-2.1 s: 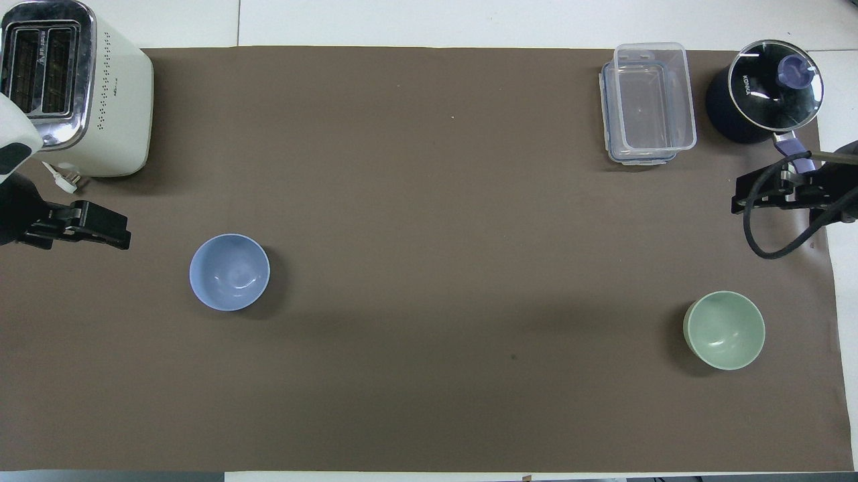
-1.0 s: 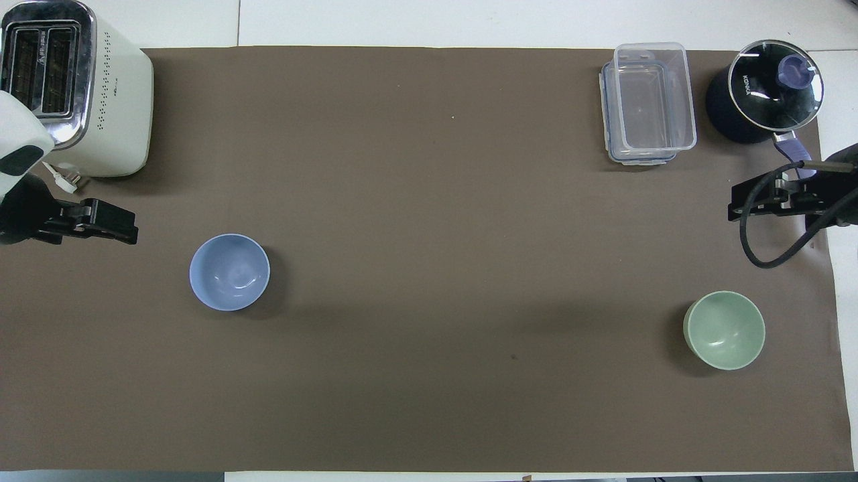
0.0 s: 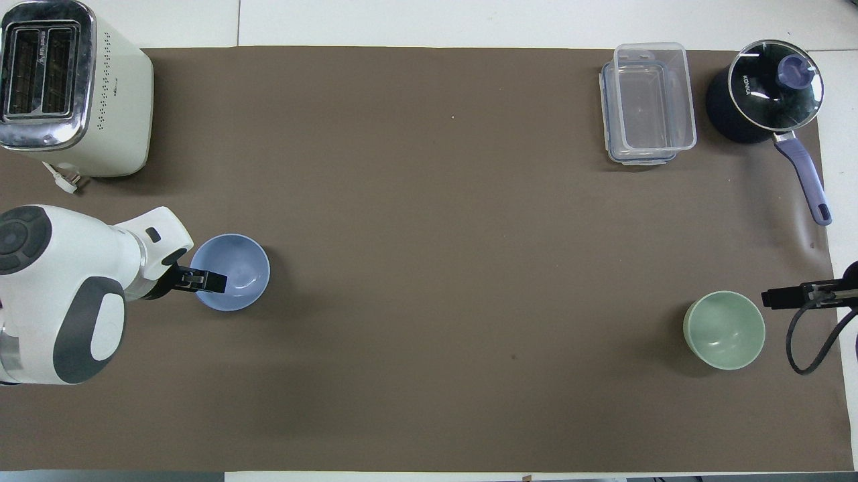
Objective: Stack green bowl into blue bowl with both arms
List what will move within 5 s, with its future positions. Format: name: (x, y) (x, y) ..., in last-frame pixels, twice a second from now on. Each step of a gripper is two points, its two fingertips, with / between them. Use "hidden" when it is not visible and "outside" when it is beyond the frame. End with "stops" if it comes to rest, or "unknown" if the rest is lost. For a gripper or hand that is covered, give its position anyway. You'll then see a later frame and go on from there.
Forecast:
blue bowl: (229, 272) (229, 272) (237, 273) (262, 265) (368, 267) (432, 297) stops
green bowl: (724, 329) (724, 329) (724, 329) (724, 329) (728, 331) (743, 332) (717, 304) (601, 282) (494, 273) (441, 278) (437, 294)
robot's left gripper: (218, 283)/(166, 278) (229, 291)/(184, 287) (211, 285)/(206, 284) (208, 258)/(205, 258) (339, 277)/(336, 278) (404, 312)/(402, 313) (411, 309)/(399, 314) (397, 284)/(349, 305) (267, 238)/(213, 253) (156, 234)/(90, 233) (138, 235)/(67, 234)
robot's right gripper: (825, 292)/(767, 298) (817, 317)/(766, 326) (800, 318)/(751, 327) (783, 326)/(742, 333) (762, 331)/(754, 332) (787, 326)/(785, 327) (760, 299)/(757, 300) (641, 284)/(639, 284) (525, 275)/(522, 275) (474, 288)/(472, 288) (474, 301)/(472, 301)

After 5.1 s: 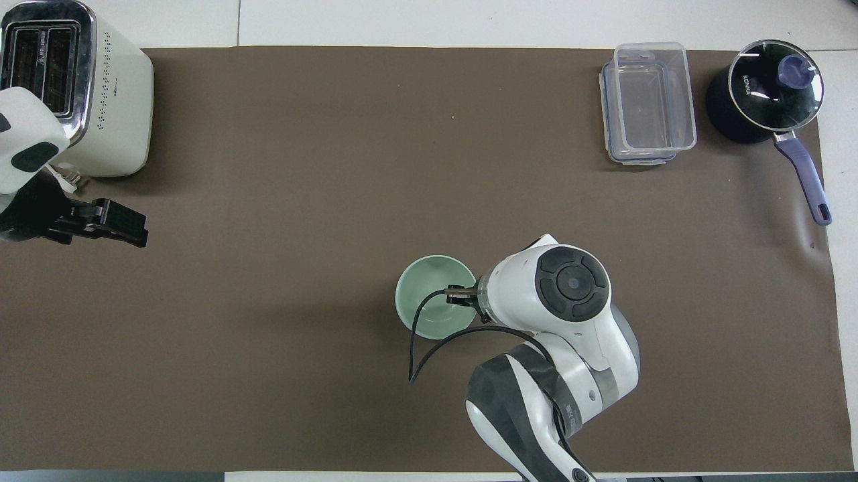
robot's left gripper: (139, 237)/(68, 235) (137, 239)/(67, 237) (136, 239)/(66, 237) (129, 238)/(58, 237) (114, 236)/(42, 236) stops
robot's right gripper: (476, 301)/(474, 301) (477, 297)/(475, 297) (470, 301)/(468, 301) (474, 302)/(465, 301) (523, 288)/(473, 283) (635, 264)/(576, 263) (661, 241)/(600, 239) (699, 216)/(635, 211) (789, 193)/(720, 181) (809, 206)/(738, 193) (817, 216)/(743, 204)

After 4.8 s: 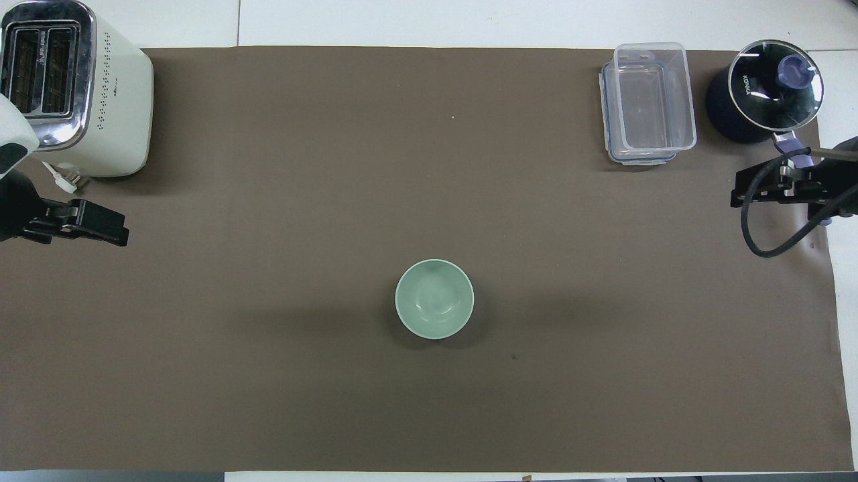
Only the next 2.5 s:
robot's right gripper: (810, 210)/(737, 199) (823, 221)/(748, 208) (828, 230)/(752, 217) (822, 231)/(745, 220) (827, 229)/(749, 222) (833, 229)/(755, 222)

